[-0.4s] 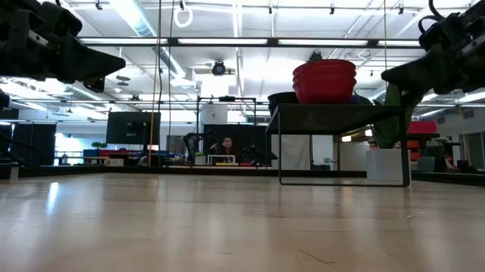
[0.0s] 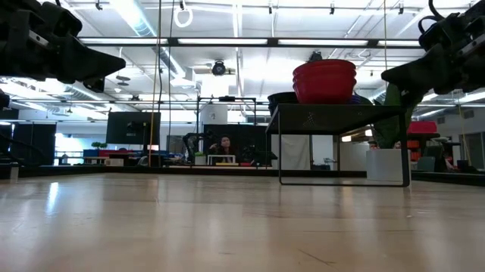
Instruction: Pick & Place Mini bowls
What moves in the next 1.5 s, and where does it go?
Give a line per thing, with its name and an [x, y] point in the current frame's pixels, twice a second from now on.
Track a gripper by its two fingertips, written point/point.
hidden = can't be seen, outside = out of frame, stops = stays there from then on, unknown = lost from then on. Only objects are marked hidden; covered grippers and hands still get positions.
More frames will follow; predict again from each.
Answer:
robot's right gripper: [383, 76]/[383, 76] [391, 48]/[390, 49] stops

